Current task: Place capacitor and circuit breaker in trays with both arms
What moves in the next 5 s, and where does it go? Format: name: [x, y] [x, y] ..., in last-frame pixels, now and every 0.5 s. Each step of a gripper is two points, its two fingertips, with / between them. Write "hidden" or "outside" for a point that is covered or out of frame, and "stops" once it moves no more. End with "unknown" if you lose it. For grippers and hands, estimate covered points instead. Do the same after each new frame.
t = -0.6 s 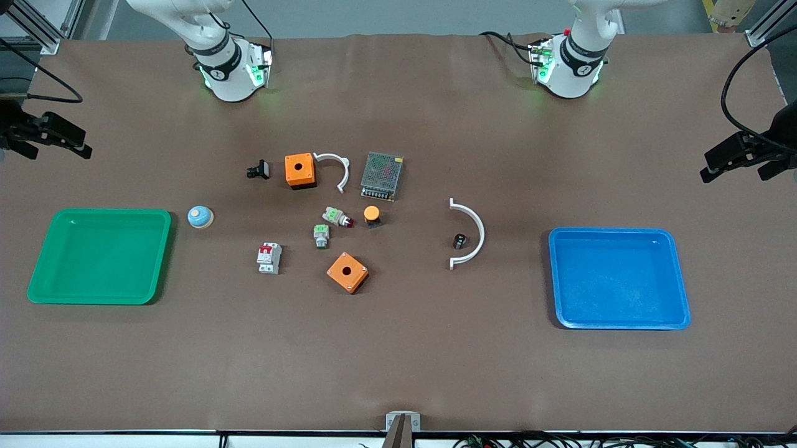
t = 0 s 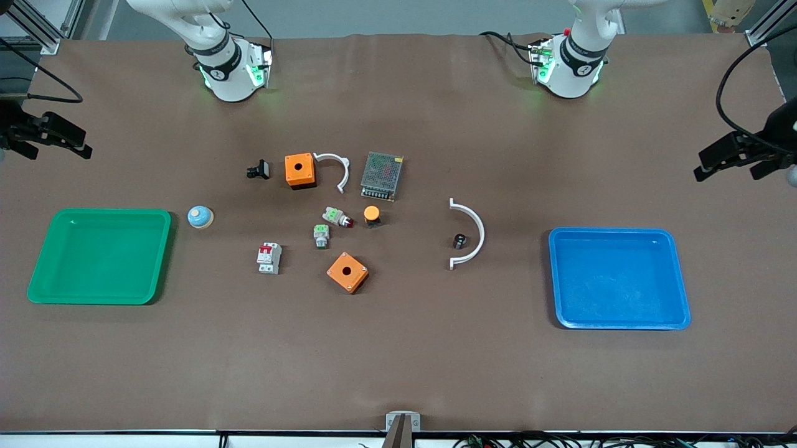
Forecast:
white and red circuit breaker: [269, 258] [269, 258] [269, 258] [269, 258] [269, 258] [269, 258] [267, 258] [261, 261] [182, 271] [149, 265] [123, 257]
robot's left gripper: [697, 178]/[748, 176] [592, 203]/[635, 201] [503, 243]/[540, 234] [464, 257]/[497, 245] [449, 254]/[480, 243] [446, 247]/[475, 236] [453, 243]/[466, 238] [459, 244]/[470, 239] [540, 240]/[554, 236] [624, 266]/[638, 264] [608, 279]/[621, 277]
robot's right gripper: [40, 156]/[89, 155] [35, 156]/[86, 155] [76, 206]/[121, 206] [156, 235]/[196, 237] [219, 245]/[253, 249] [248, 254]/[280, 256] [254, 258]/[283, 260] [256, 263]/[269, 264] [178, 274]/[192, 276] [110, 265]/[124, 267] [93, 253]/[107, 254]

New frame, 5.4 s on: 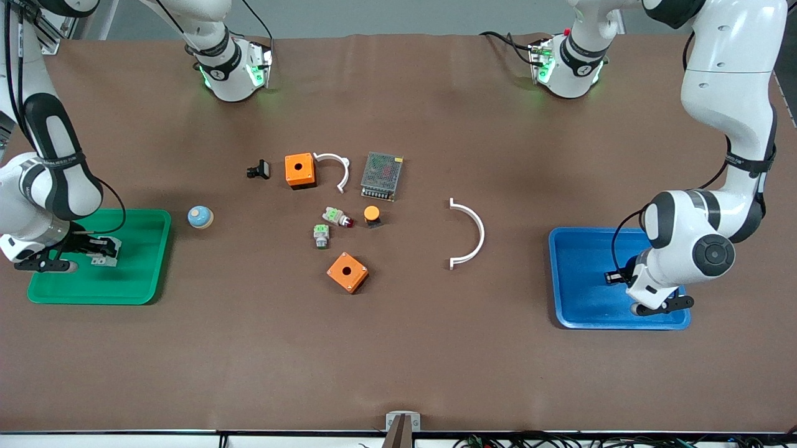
robot's left gripper: [611, 279]/[623, 276] [611, 278]/[623, 275] [610, 279]/[632, 274] [646, 241]/[686, 236] [652, 193]/[695, 188] [669, 186]/[718, 182] [663, 207]/[714, 205] [685, 196]/[737, 193] [680, 190]/[730, 188] [683, 189]/[734, 187] [687, 178]/[739, 175]
robot's right gripper: [100, 254]/[113, 254] [100, 256]/[119, 256] [74, 268]/[108, 266] [89, 260]/[126, 260] [83, 221]/[125, 224] [65, 219]/[112, 222] [65, 212]/[111, 214] [49, 176]/[98, 178] [40, 166]/[90, 167] [30, 156]/[81, 157] [32, 157]/[83, 157]

